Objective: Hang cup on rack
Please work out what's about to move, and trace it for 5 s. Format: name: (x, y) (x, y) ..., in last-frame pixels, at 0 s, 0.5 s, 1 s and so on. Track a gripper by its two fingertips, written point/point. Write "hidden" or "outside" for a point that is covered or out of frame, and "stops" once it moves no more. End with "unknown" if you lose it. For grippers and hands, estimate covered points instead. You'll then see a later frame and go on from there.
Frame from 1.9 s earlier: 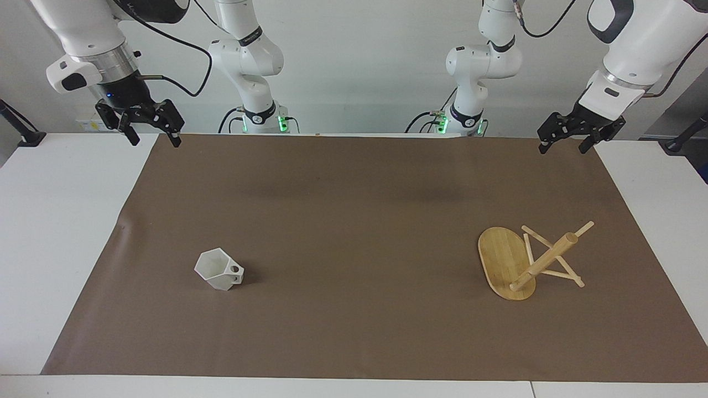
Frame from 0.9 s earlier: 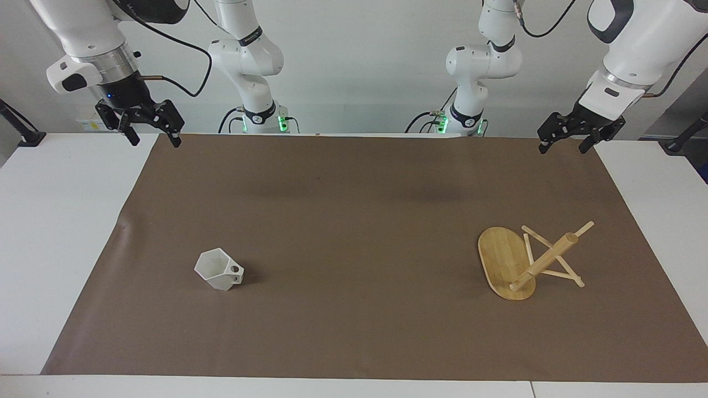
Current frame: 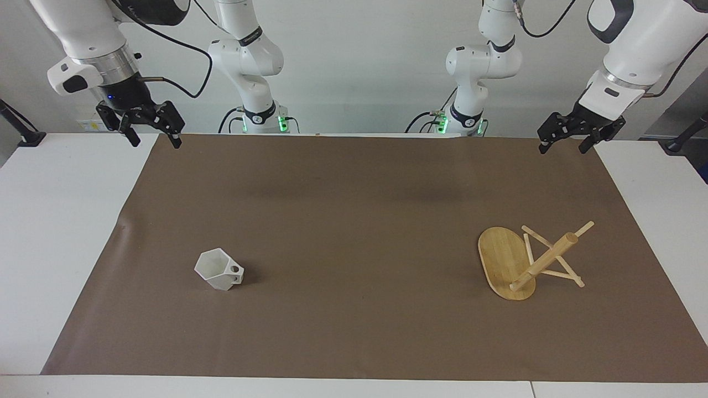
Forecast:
robot's right gripper: (138, 144)/(177, 146) (137, 157)/(175, 159) (140, 194)/(178, 195) (158, 238)/(195, 239) (164, 257)/(199, 259) (169, 265)/(203, 266) (174, 265)/(207, 266) (184, 265)/(210, 266) (189, 266)/(207, 267) (196, 267)/(200, 267) (197, 266)/(199, 266)

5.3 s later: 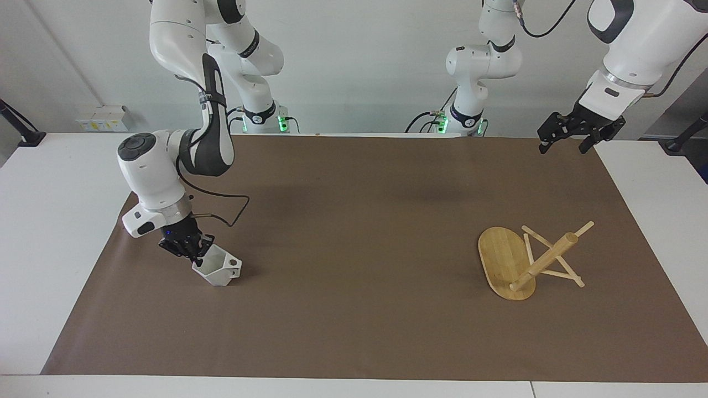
white hexagonal cup: (217, 265) (222, 256) (223, 236) (221, 217) (245, 202) (293, 191) (350, 173) (404, 155) (438, 145) (446, 141) (447, 141)
robot's left gripper: (544, 150)/(581, 149) (544, 150)/(581, 149) (540, 150)/(577, 149) (524, 148)/(554, 142) (506, 143)/(527, 129) (493, 143)/(503, 124) (492, 160)/(483, 134) (481, 165)/(465, 136) (466, 175)/(448, 144) (470, 174)/(451, 143) (469, 170)/(452, 138)
robot's right gripper: (198, 265)/(199, 265) (202, 256)/(204, 256) (203, 237)/(204, 237) (193, 217)/(195, 217) (225, 204)/(226, 204) (273, 194)/(274, 194) (337, 176)/(338, 175) (381, 163)/(382, 163) (416, 150)/(417, 150) (422, 147)/(423, 147) (424, 146)/(425, 145)

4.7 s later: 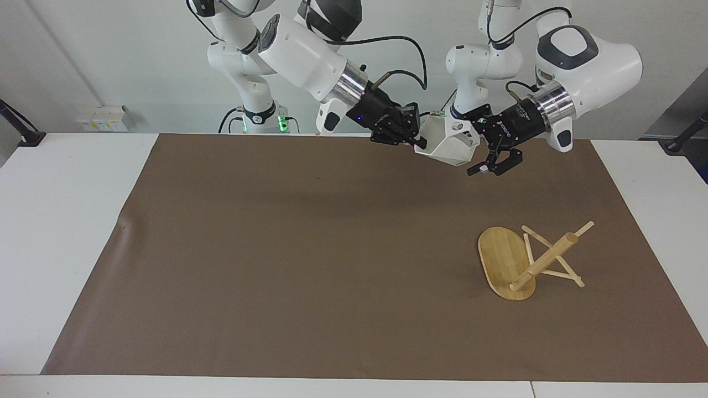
white hexagonal cup: (447, 140) (447, 142) (447, 142) (453, 144) (460, 150) (476, 166) (482, 203) (487, 216) (494, 225) (500, 232) (507, 236)
robot's left gripper: (469, 172)/(451, 140) (466, 167)/(451, 140) (465, 166)/(452, 141) (473, 167)/(459, 142) (477, 173)/(463, 148) (498, 184)/(480, 160) (502, 209)/(479, 189) (508, 218)/(484, 201) (513, 228)/(488, 213) (520, 231)/(493, 217) (523, 233)/(497, 221)
robot's right gripper: (423, 147)/(425, 146) (423, 147)/(425, 147) (423, 147)/(425, 147) (414, 150)/(434, 141) (402, 155)/(433, 141) (380, 173)/(413, 160) (306, 213)/(343, 204) (232, 234)/(272, 222) (177, 228)/(217, 214) (144, 201)/(187, 190) (149, 172)/(190, 169)

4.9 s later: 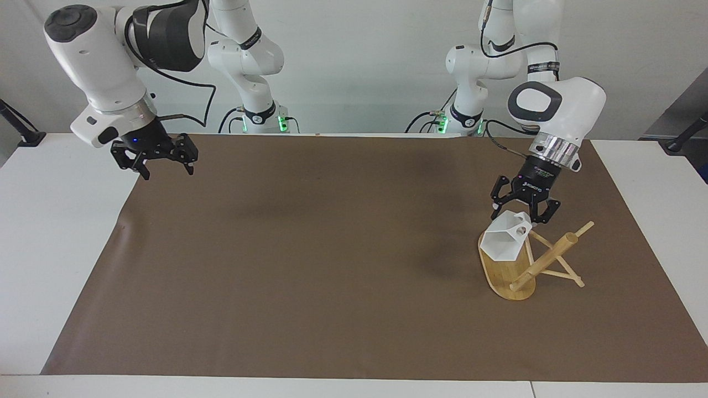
white hexagonal cup: (507, 235) (512, 241) (516, 242) (520, 244) (525, 252) stops
robot's left gripper: (522, 233)/(496, 220) (525, 236)/(499, 225) (527, 237)/(500, 226) (529, 238)/(502, 228) (535, 238)/(504, 228) (540, 237)/(504, 224) (554, 220)/(518, 201) (579, 204)/(542, 183) (570, 203)/(550, 180) (555, 195)/(560, 177) (558, 167)/(587, 157)
robot's right gripper: (149, 177)/(190, 172) (149, 166)/(189, 165) (152, 164)/(192, 164) (159, 164)/(199, 164) (163, 164)/(203, 164) (161, 163)/(201, 163) (159, 161)/(199, 160) stops

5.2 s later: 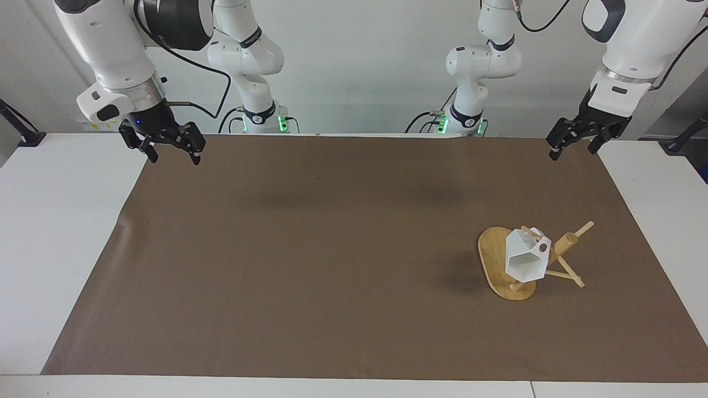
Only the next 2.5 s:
robot's left gripper: (556, 158)/(591, 151) (548, 153)/(587, 152) (540, 144)/(577, 146) stops

